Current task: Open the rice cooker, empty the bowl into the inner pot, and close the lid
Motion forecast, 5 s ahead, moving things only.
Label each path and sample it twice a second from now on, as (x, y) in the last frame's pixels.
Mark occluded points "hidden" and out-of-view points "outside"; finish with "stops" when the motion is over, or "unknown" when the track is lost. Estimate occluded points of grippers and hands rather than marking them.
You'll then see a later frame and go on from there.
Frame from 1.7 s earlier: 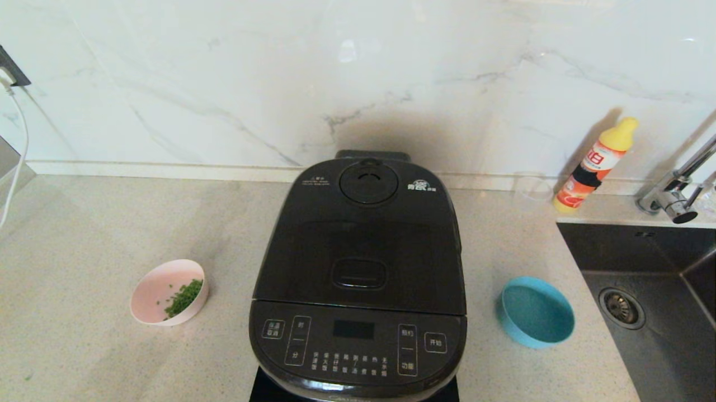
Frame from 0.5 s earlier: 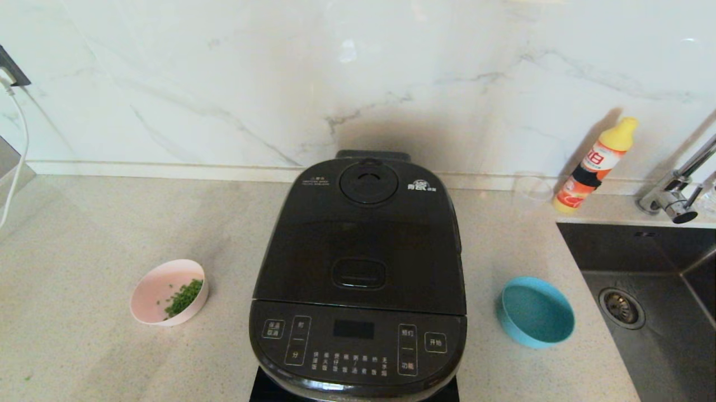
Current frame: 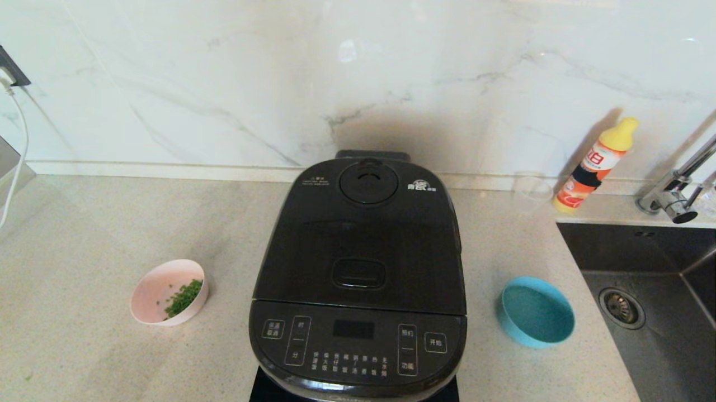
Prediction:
black rice cooker: (358, 279) (358, 279) (358, 279) (358, 279) (358, 279) (358, 279) (358, 279) (359, 278) (362, 272) (363, 255) (364, 221)
robot's left gripper: outside (92, 147) (246, 181) (312, 236) (330, 272) (344, 275) (341, 288) (337, 257) (319, 200) (273, 115) outside

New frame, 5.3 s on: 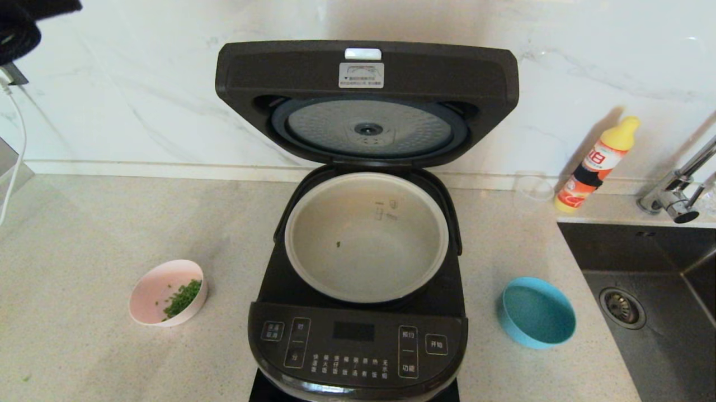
pink bowl: (169, 293) (169, 293) (169, 293) (169, 293) (169, 293) (169, 293) (169, 293) (171, 267) (174, 233) (177, 199) (226, 182)
chopped green onions: (183, 298) (183, 298) (183, 298) (183, 298) (183, 298) (183, 298) (183, 298) (186, 274) (190, 241) (194, 209) (243, 194)
robot's left gripper: (68, 31) (56, 230) (76, 281) (90, 300) (109, 313) (126, 312) (130, 313) (132, 311) (121, 281) (134, 216) (185, 195)

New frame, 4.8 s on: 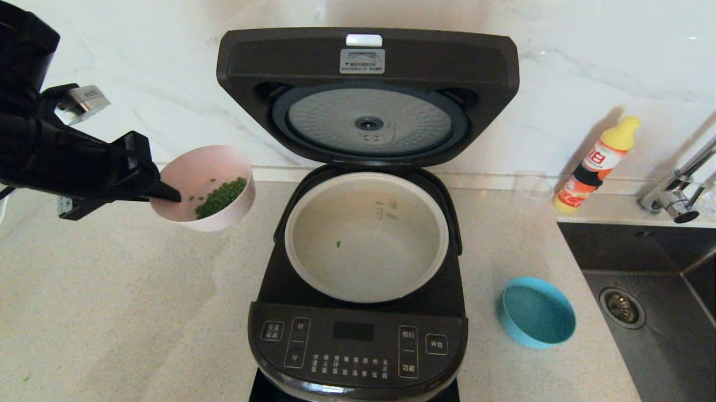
black rice cooker: (364, 214) (364, 210) (365, 207) (388, 202) (392, 198) stops
pink bowl: (202, 188) (262, 175) (320, 169) (358, 164) (363, 174) (370, 176) (376, 178) (378, 179) (379, 180) (378, 175) (371, 157)
chopped green onions: (220, 199) (277, 187) (331, 182) (366, 177) (371, 187) (377, 188) (383, 190) (383, 192) (383, 194) (380, 190) (371, 173)
robot's left gripper: (161, 201) (220, 182) (279, 177) (320, 169) (320, 184) (330, 193) (334, 186) (336, 182) (336, 181) (339, 178) (328, 151)

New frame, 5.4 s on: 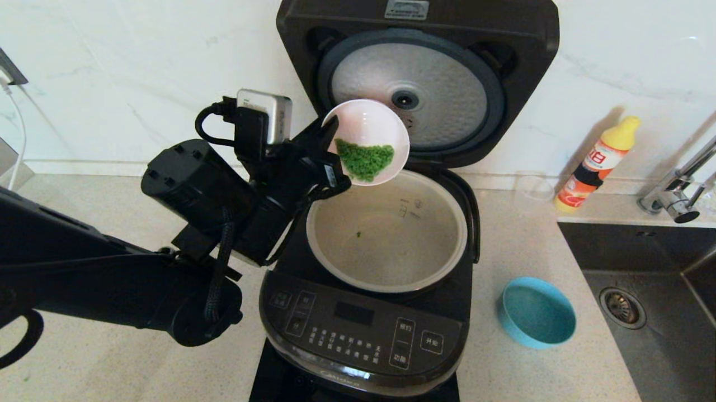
pink bowl: (365, 143) (364, 135) (364, 117) (370, 99) (386, 109) (385, 112) (377, 108) (348, 114) (265, 151) (107, 231) (133, 275)
chopped green onions: (364, 160) (364, 154) (364, 139) (372, 127) (389, 141) (384, 206) (380, 246) stops
robot's left gripper: (324, 138) (322, 136) (320, 113) (321, 95) (341, 118) (342, 127) (339, 119) (314, 127) (220, 158) (50, 240) (104, 321)

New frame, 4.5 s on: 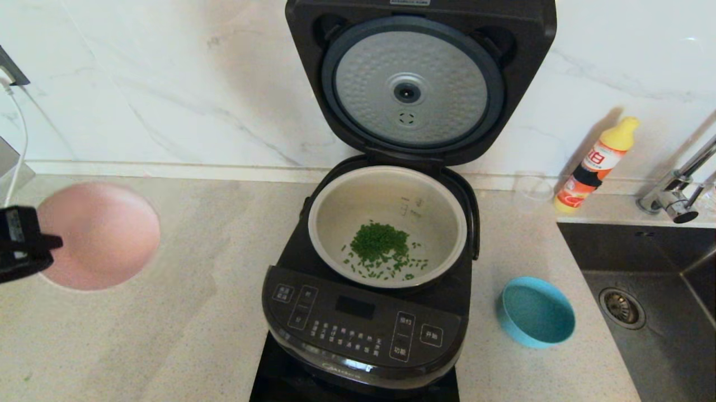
pink bowl: (96, 237) (136, 278) (170, 314) stops
robot's left gripper: (49, 251) (108, 322) (133, 335) (132, 297) (93, 171) (60, 154) outside outside stops
robot's right gripper: outside outside outside outside outside outside outside outside outside outside (635, 293)

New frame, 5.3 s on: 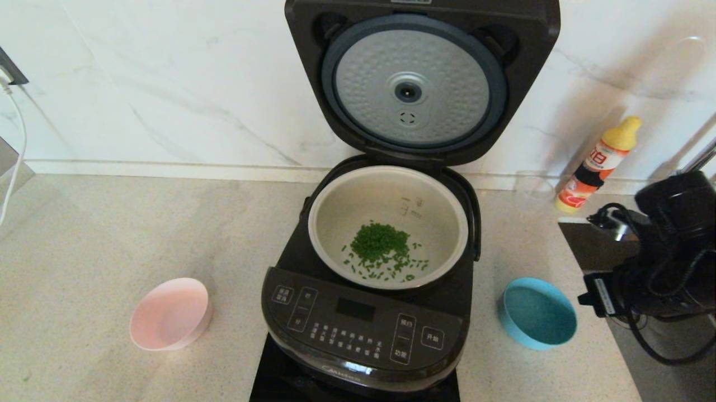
blue bowl: (538, 314) (546, 315) (554, 316) (556, 316) (556, 316) (544, 312) (537, 307) (540, 304) (542, 289) (546, 266) (553, 245)
robot's right gripper: (573, 279) (551, 287) (556, 283) (568, 281) (569, 286) (557, 290) (551, 292) (557, 283) (559, 269) (570, 240) (578, 212)

